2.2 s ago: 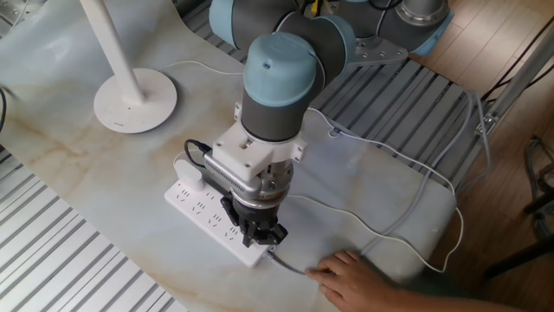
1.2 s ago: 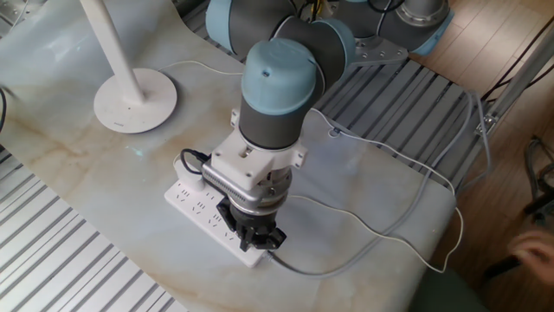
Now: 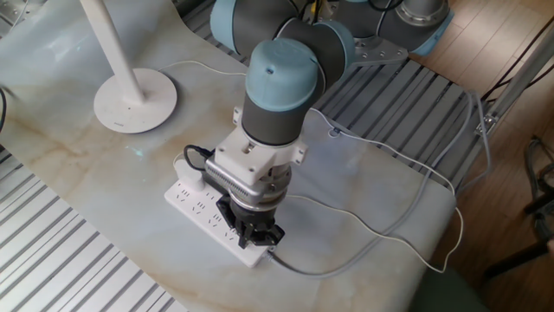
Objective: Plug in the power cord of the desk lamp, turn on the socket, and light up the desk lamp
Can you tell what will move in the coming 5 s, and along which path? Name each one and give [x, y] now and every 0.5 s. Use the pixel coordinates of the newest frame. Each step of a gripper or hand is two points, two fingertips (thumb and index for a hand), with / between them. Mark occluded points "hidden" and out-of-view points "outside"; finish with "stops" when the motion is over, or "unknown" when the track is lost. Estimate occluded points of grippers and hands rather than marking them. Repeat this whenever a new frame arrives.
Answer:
human hand: outside outside [390, 303]/[381, 287] [343, 290]/[332, 279] stops
gripper: [246, 245]/[246, 245] [247, 244]/[246, 244] [246, 246]/[246, 246] [247, 242]/[246, 242] [255, 244]/[244, 236] [281, 252]/[249, 230] [290, 250]/[255, 228] [288, 254]/[253, 230] [283, 262]/[251, 236] [282, 266]/[253, 239] [278, 265]/[251, 237]

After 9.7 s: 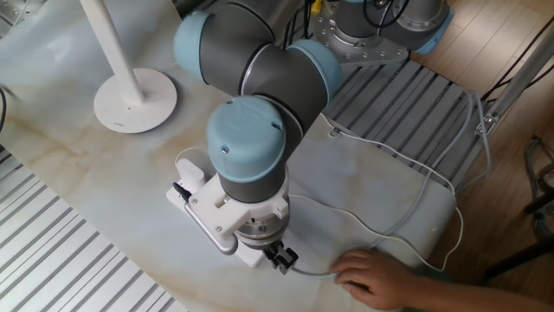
gripper: [279, 263]/[255, 237] [278, 263]/[254, 237] [277, 263]/[253, 238] [276, 264]/[253, 239] [275, 267]/[252, 243] [275, 267]/[252, 242] [276, 263]/[253, 241] [275, 262]/[252, 240] [264, 252]/[239, 232] [256, 242]/[230, 223] [252, 237]/[225, 219]

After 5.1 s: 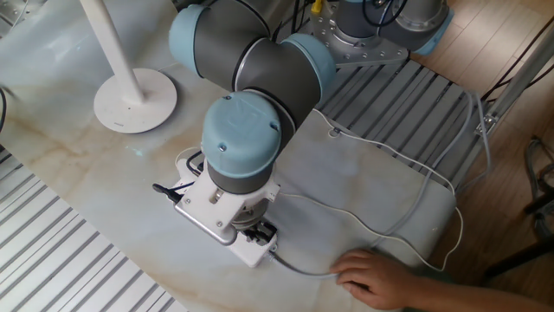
gripper: [251, 237]/[225, 219] [250, 236]/[224, 218] [247, 240]/[220, 222] [250, 236]/[223, 218] [252, 234]/[234, 222] [250, 227]/[250, 226] [256, 229]/[256, 228] [263, 224]/[262, 224] [261, 228]/[261, 227] [263, 221]/[263, 220] [265, 220]/[264, 219]

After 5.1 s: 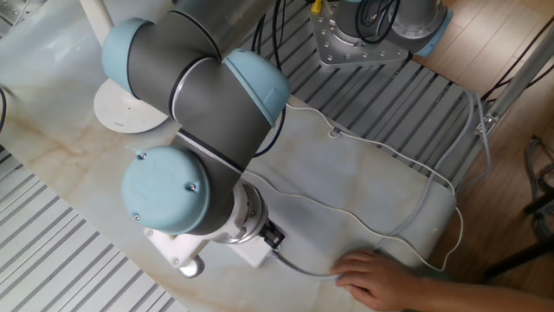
human hand: [345, 287]/[336, 284] [353, 293]/[342, 287] [381, 308]/[371, 299] [496, 286]/[485, 267] [536, 263]/[525, 245] outside outside outside outside outside outside
gripper: [265, 220]/[265, 220] [264, 225]/[264, 225] [264, 225]/[264, 225] [264, 229]/[264, 229] [257, 234]/[256, 234] [255, 238]/[255, 237] [256, 238]/[255, 238] [256, 237]/[256, 237] [257, 237]/[256, 237] [256, 241]/[256, 241] [256, 242]/[256, 241]

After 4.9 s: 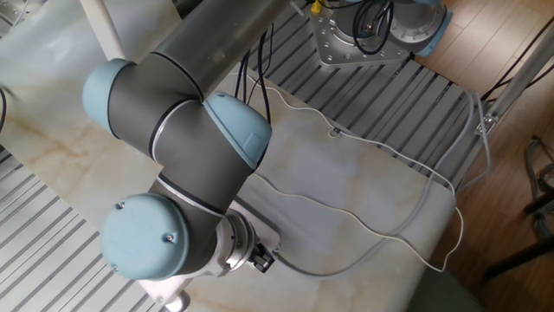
human hand: outside outside outside [461, 306]/[470, 286] [428, 309]/[434, 296] outside outside outside [503, 252]/[497, 229] [401, 274]/[394, 266] [363, 260]/[356, 255]
gripper: [256, 242]/[256, 241] [257, 239]/[257, 239] [256, 236]/[255, 236] [256, 238]/[256, 238] [259, 244]/[258, 244] [258, 239]/[258, 239] [260, 231]/[260, 230] [260, 227]/[260, 226] [256, 220]/[255, 220] [243, 200]/[242, 199] [220, 176]/[219, 176]

